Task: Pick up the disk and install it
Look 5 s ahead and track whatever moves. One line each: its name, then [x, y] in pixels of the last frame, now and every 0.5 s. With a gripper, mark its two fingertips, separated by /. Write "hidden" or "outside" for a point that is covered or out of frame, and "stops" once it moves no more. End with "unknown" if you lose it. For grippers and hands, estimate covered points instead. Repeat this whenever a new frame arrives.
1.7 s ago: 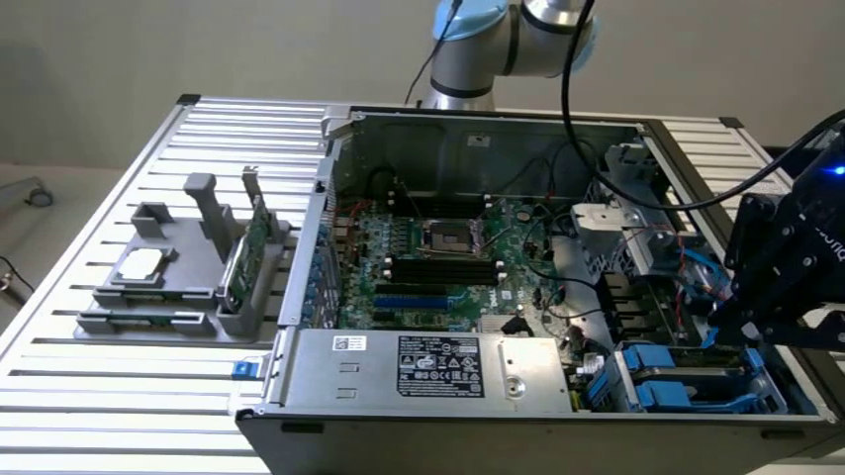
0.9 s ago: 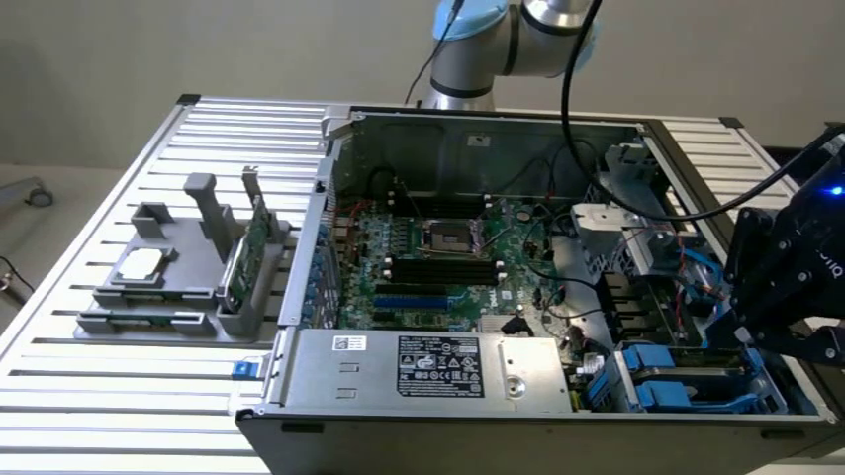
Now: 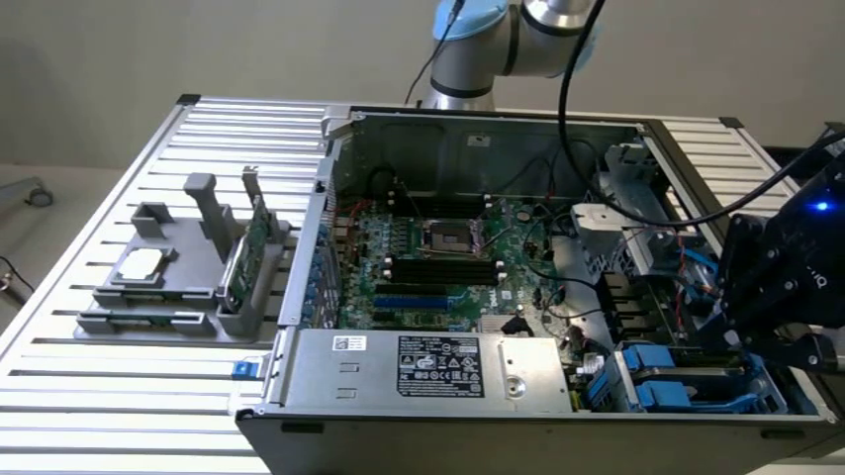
gripper: [705, 346]/[705, 345] [703, 345]/[703, 344] [703, 348]/[703, 348] [704, 349]/[704, 348] [707, 346]/[707, 345] [689, 346]/[689, 345] [666, 345]/[665, 344] [645, 340]/[645, 340] stops

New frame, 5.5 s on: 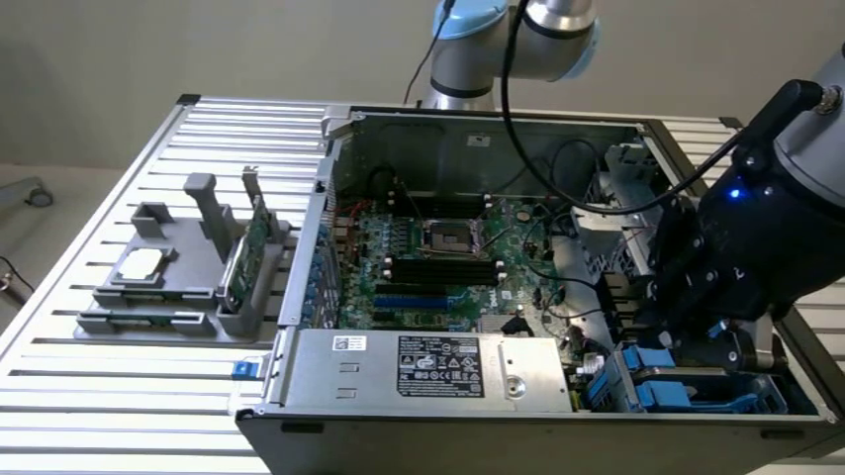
gripper: [645, 345]/[641, 330] [640, 334]/[633, 305] [638, 321]/[631, 293] [654, 317]/[646, 289] [666, 317]/[657, 289] [671, 317]/[661, 289] [676, 321]/[666, 293] [683, 325]/[672, 296] [688, 325]/[677, 297] stops

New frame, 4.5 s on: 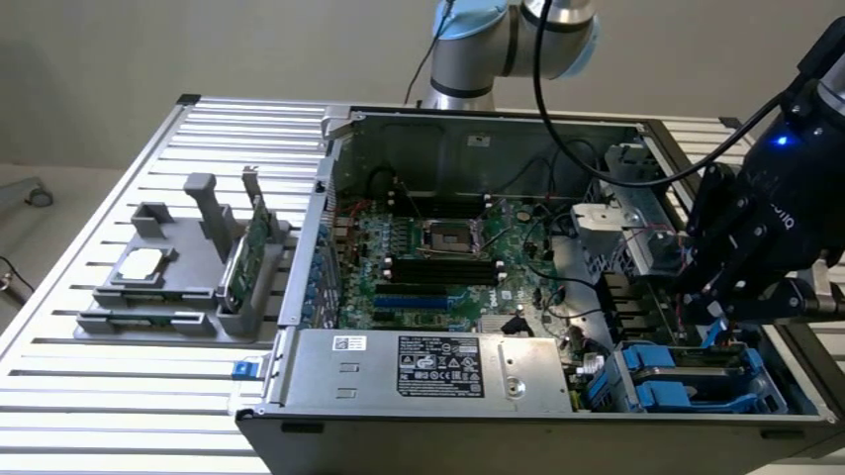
gripper: [690, 325]/[680, 297] [692, 325]/[681, 297] [689, 318]/[684, 306] [690, 318]/[685, 306] [689, 317]/[686, 310] [690, 325]/[687, 318] [688, 338]/[685, 331] [684, 346]/[682, 339] [686, 346]/[683, 339] [688, 347]/[685, 340] [688, 353]/[685, 346]

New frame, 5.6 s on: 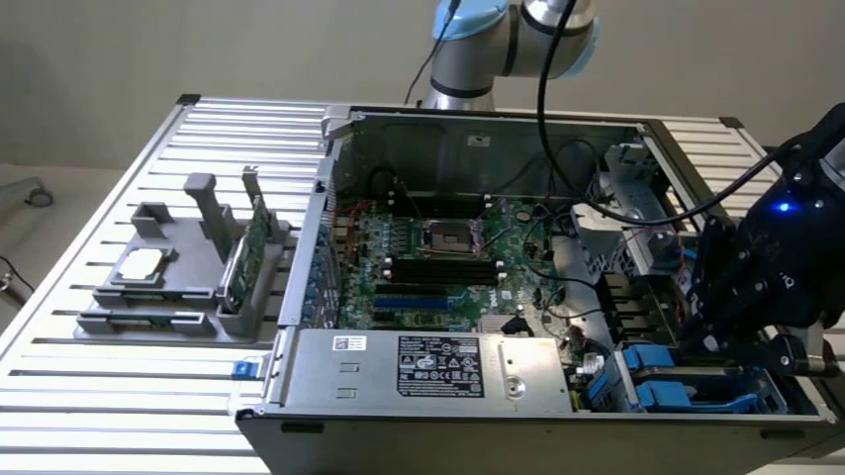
gripper: [686, 352]/[684, 345] [686, 351]/[683, 344] [685, 351]/[682, 344] [685, 351]/[683, 344] [686, 352]/[684, 344] [686, 354]/[684, 346] [686, 355]/[684, 346] [695, 361]/[686, 330] [706, 349]/[696, 317] [691, 344]/[681, 312] [661, 333]/[658, 318]

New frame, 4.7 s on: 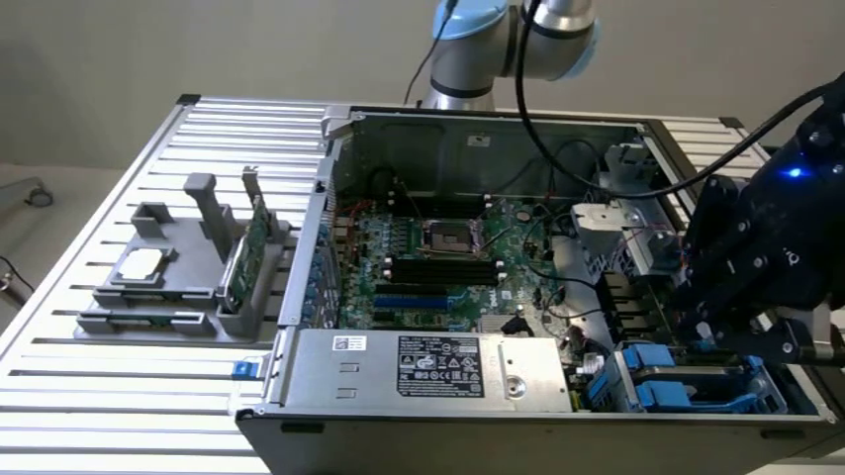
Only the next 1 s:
gripper: [680, 342]/[671, 312] [650, 328]/[648, 320] [644, 325]/[643, 324]

